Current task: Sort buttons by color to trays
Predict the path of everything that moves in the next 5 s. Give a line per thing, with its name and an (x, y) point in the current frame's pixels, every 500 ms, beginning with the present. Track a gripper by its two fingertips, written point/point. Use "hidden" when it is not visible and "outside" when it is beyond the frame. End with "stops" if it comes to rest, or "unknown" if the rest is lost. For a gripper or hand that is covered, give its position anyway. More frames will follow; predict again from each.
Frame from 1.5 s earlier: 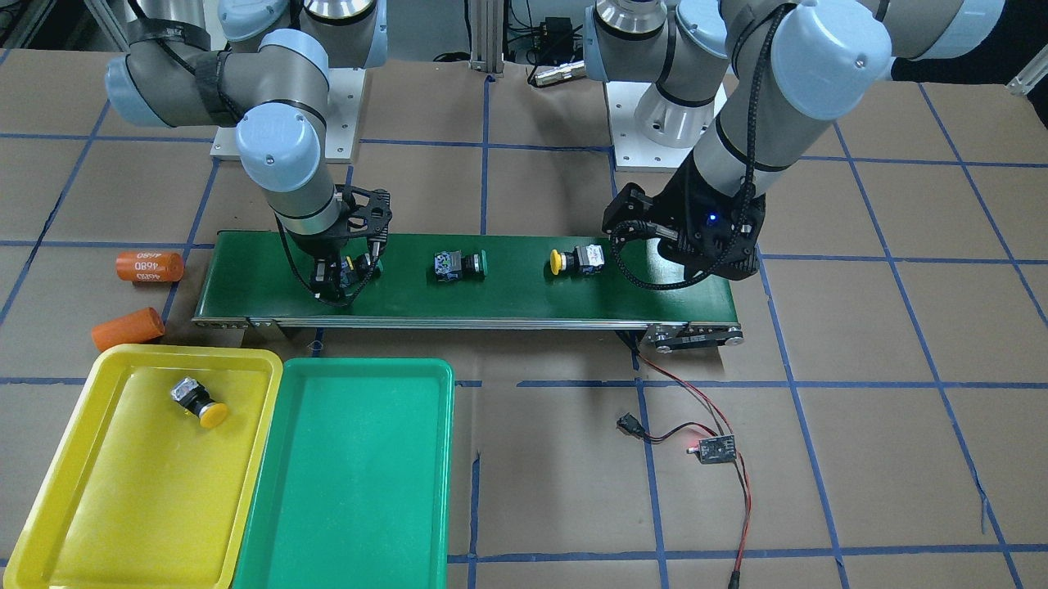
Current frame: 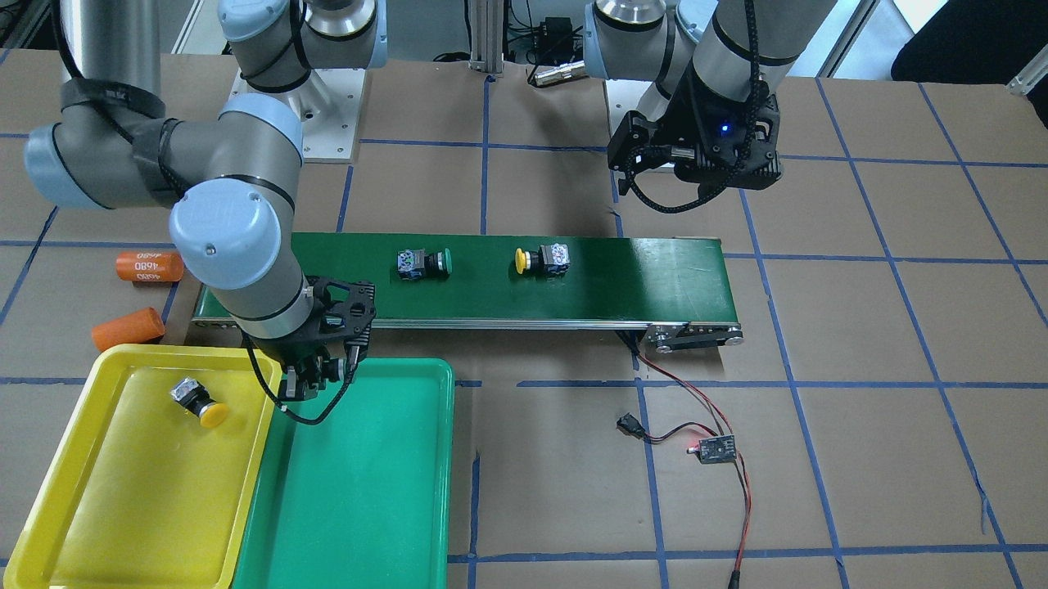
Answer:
green push button: (314, 373) (317, 407) (318, 416) stops
green push button: (424, 263) (412, 262) (398, 262) (386, 262) (376, 262) (363, 261) (350, 261) (337, 261) (325, 269) (315, 345) (312, 445)
yellow push button: (542, 259) (530, 259) (517, 259) (505, 259) (494, 259) (482, 259) (469, 259) (457, 258) (443, 257) (431, 257) (419, 257)
robot's right gripper: (325, 358)/(322, 381) (312, 339)/(298, 401) (321, 261)/(310, 317) (331, 233)/(321, 284) (334, 232)/(324, 284) (335, 233)/(325, 284) (336, 232)/(326, 284) (336, 234)/(327, 283) (329, 259)/(324, 284) (318, 344)/(310, 374) (310, 430)/(301, 465)

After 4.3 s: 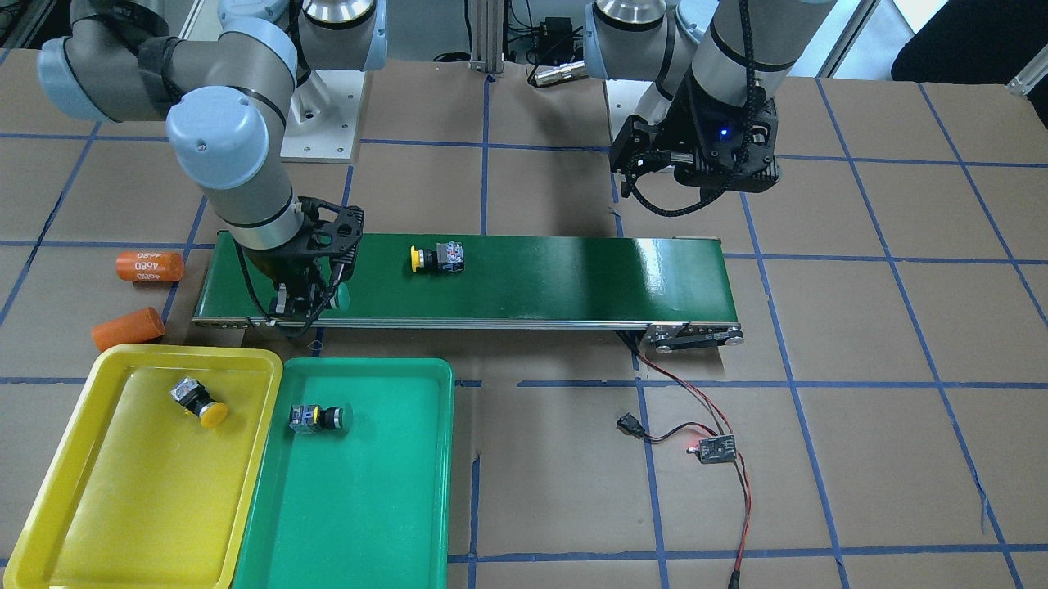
green push button: (316, 296) (314, 396) (311, 488) stops
yellow push button: (437, 257) (425, 257) (413, 257) (403, 257) (392, 257) (382, 256) (371, 256) (359, 255) (344, 255) (331, 255) (312, 269)
robot's right gripper: (322, 286)/(316, 313) (311, 408)/(304, 440) (305, 421)/(291, 477) (304, 341)/(288, 405) (311, 257)/(300, 312) (321, 240)/(311, 294) (327, 235)/(319, 287) (331, 232)/(324, 284) (333, 232)/(325, 283) (334, 232)/(327, 283) (330, 248)/(326, 277)

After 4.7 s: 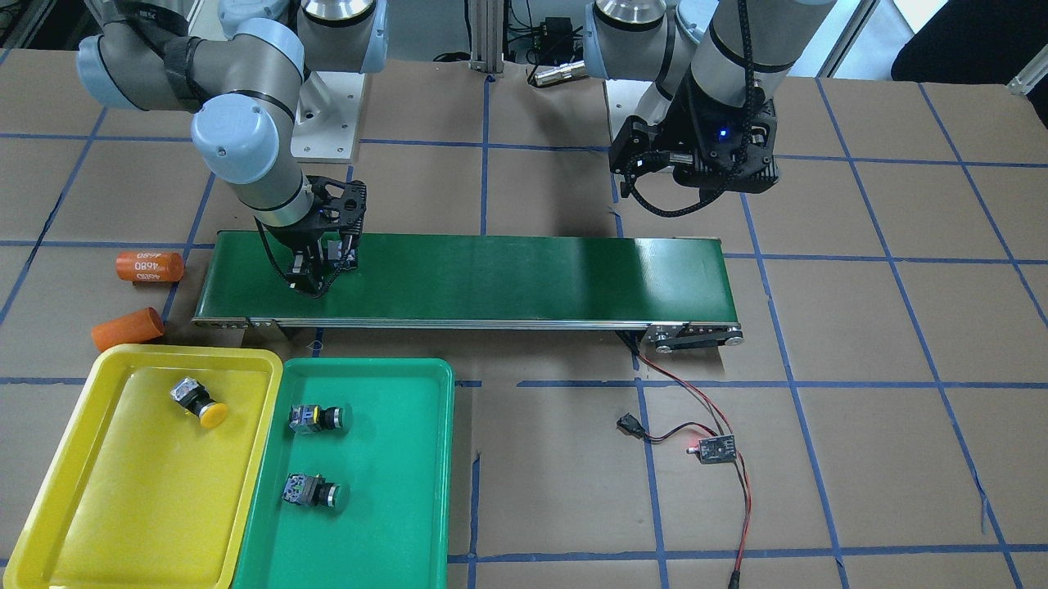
yellow push button: (327, 255) (304, 276) (280, 297) (195, 413) (189, 451) (187, 466) stops
robot's right gripper: (334, 232)/(326, 283) (326, 256)/(322, 279) (267, 322)/(261, 350) (187, 419)/(177, 449) (196, 403)/(167, 465) (266, 291)/(214, 352) (326, 214)/(252, 252) (279, 218)/(194, 241) (255, 204)/(165, 216) (238, 243)/(148, 248) (252, 212)/(164, 212)

